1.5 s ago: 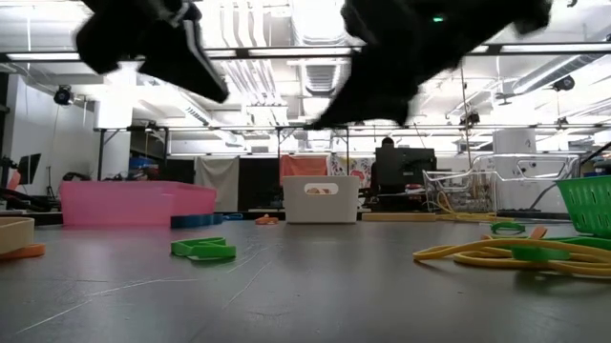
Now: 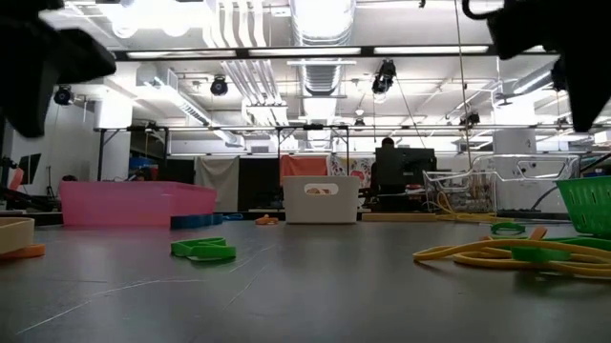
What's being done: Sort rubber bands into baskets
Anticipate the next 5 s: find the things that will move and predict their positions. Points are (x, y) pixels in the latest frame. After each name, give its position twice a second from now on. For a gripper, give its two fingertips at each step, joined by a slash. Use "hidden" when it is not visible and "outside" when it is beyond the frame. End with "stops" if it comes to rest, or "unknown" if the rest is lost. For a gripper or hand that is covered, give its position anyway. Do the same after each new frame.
wide beige rubber band: (13, 234) (25, 211) (37, 188) (74, 161) (213, 116) (301, 115) (307, 154) hidden hidden hidden hidden
orange rubber band: (19, 252) (19, 252) (19, 252) (27, 250) (67, 245) (92, 242) stops
left gripper: (34, 136)/(116, 67) (52, 139)/(109, 92) (70, 142)/(103, 118) (107, 136)/(120, 129) (222, 90)/(230, 85) (299, 89)/(304, 86) (315, 138)/(319, 134) (314, 147)/(318, 143) (273, 114)/(279, 109) (246, 67)/(250, 61) (241, 61)/(244, 53)
right gripper: (579, 131)/(585, 131) (557, 126)/(564, 126) (536, 121)/(542, 122) (508, 112)/(516, 115) (458, 89)/(468, 97) (427, 74)/(439, 86) (422, 75)/(437, 86) (417, 90)/(432, 100) (442, 142)/(455, 152) (489, 193)/(504, 196) (492, 211)/(503, 211)

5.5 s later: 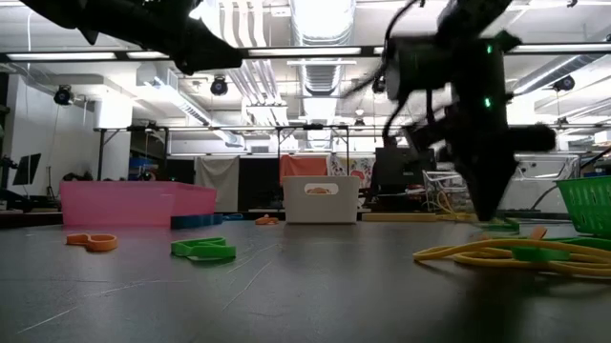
red-orange rubber band: (518, 237) (518, 237) (518, 237) (518, 237) (476, 228) (433, 219) (390, 211) (405, 232) (405, 232) (402, 231) (353, 179)
left gripper: (240, 66)/(243, 57) (240, 54)/(240, 42) (240, 42)/(238, 27) (240, 30)/(236, 12) (237, 39)/(234, 23) (235, 49)/(231, 33) (232, 59)/(229, 43) (248, 80)/(245, 64) (269, 78)/(267, 63) (276, 77)/(276, 63) (274, 86)/(272, 72)
right gripper: (482, 220)/(489, 220) (482, 199)/(493, 197) (483, 179)/(498, 173) (483, 158)/(502, 150) (450, 155)/(464, 150) (417, 151)/(426, 150) (384, 148)/(389, 151) (341, 156)/(346, 160) (381, 210)/(387, 215) (385, 224)/(391, 228) (342, 174)/(347, 179)

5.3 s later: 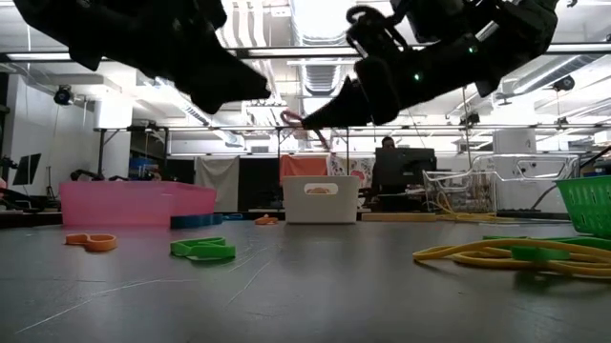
red-orange rubber band: (305, 128) (305, 112) (288, 88) (280, 85) (264, 97) (211, 134) (158, 170) hidden hidden hidden hidden
long yellow rubber band: (516, 254) (516, 254) (516, 254) (516, 254) (516, 254) (516, 254) (516, 254) (516, 254) (516, 254) (516, 254) (481, 231)
wide green rubber band: (540, 252) (540, 252) (540, 252) (540, 252) (540, 252) (540, 252) (540, 252) (540, 252) (540, 252) (540, 252) (510, 240)
left gripper: (270, 95)/(267, 81) (267, 107)/(264, 86) (273, 88)/(265, 58) (274, 83)/(268, 56) (270, 84)/(271, 77) (216, 122)/(219, 117) (162, 160)/(166, 158) (151, 150)/(169, 155) (185, 126)/(198, 125) (220, 103)/(227, 95) (229, 102)/(235, 92)
right gripper: (302, 122)/(305, 129) (294, 98)/(297, 105) (284, 72)/(285, 79) (270, 69)/(272, 75) (273, 88)/(277, 94) (283, 108)/(291, 115) (293, 127)/(306, 136) (316, 150)/(330, 156) (370, 185)/(390, 185) (424, 220)/(449, 214) (414, 195)/(435, 192)

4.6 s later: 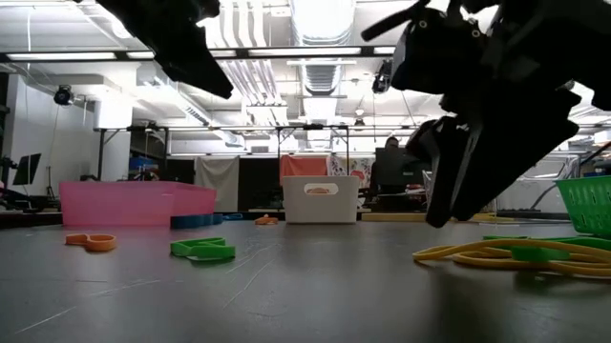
long yellow rubber band: (516, 254) (472, 225) (429, 197) (389, 154) (382, 85) (439, 123) (445, 165) (451, 207) stops
long yellow rubber band: (533, 260) (522, 258) (511, 256) (502, 254) stops
wide green rubber band: (540, 252) (503, 237) (465, 222) (436, 215) (437, 238) stops
left gripper: (227, 98)/(233, 89) (229, 103)/(235, 93) (231, 107)/(237, 98) (233, 111)/(239, 102) (233, 111)/(239, 102) (233, 111)/(238, 103) (231, 116)/(237, 108) (229, 120)/(235, 112) (230, 131)/(243, 123) (212, 182)/(226, 185) (201, 202)/(214, 210)
right gripper: (434, 227)/(461, 220) (409, 187)/(428, 185) (384, 148)/(396, 149) (367, 99)/(372, 104) (388, 41)/(393, 46) (424, 93)/(431, 95) (430, 115)/(441, 115) (436, 137)/(451, 134) (395, 102)/(408, 103) stops

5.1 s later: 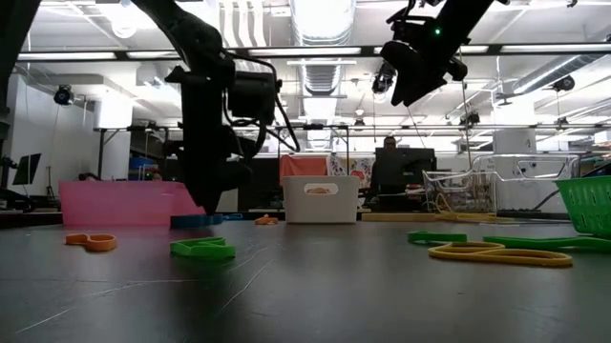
wide dark blue rubber band: (197, 221) (197, 221) (198, 219) (186, 165) (102, 91) (6, 81) hidden hidden hidden hidden hidden
left gripper: (199, 206)/(212, 215) (201, 225)/(208, 228) (203, 226)/(208, 227) (181, 156)/(187, 155) (148, 72)/(155, 71) outside outside outside (102, 104)/(122, 112) (196, 160)/(214, 168) (254, 200)/(268, 207)
right gripper: (393, 105)/(407, 106) (393, 106)/(407, 107) (393, 106)/(407, 107) (394, 106)/(407, 107) (396, 110)/(409, 111) (399, 117)/(411, 117) (399, 117)/(411, 118) stops

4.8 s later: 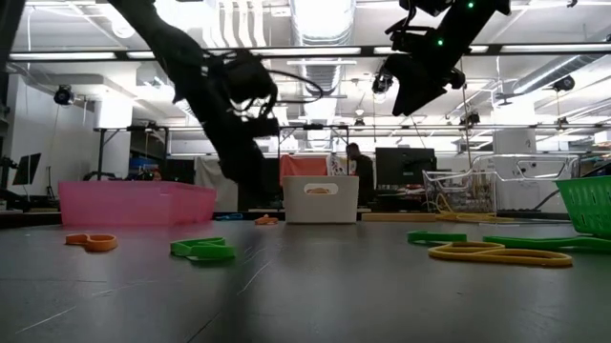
orange rubber band: (92, 242) (92, 242) (92, 242) (92, 242) (92, 242) (92, 242) (92, 242) (93, 243) (94, 244) (115, 199) (150, 123)
small orange rubber band: (266, 220) (266, 221) (263, 217) (237, 189) (174, 152) (163, 201) (158, 220) stops
left gripper: (252, 193)/(268, 202) (258, 210)/(268, 215) (260, 219)/(266, 219) (235, 186)/(240, 185) (174, 135)/(179, 135) (169, 131)/(175, 131) (133, 145)/(153, 147) (104, 184)/(128, 184) (90, 233)/(110, 226) (108, 203)/(121, 197) (146, 121)/(152, 119)
right gripper: (394, 115)/(408, 115) (394, 115)/(408, 115) (394, 115)/(408, 115) (394, 115)/(408, 115) (394, 115)/(407, 116) (393, 116)/(406, 117) (388, 111)/(401, 114) (385, 105)/(398, 110) stops

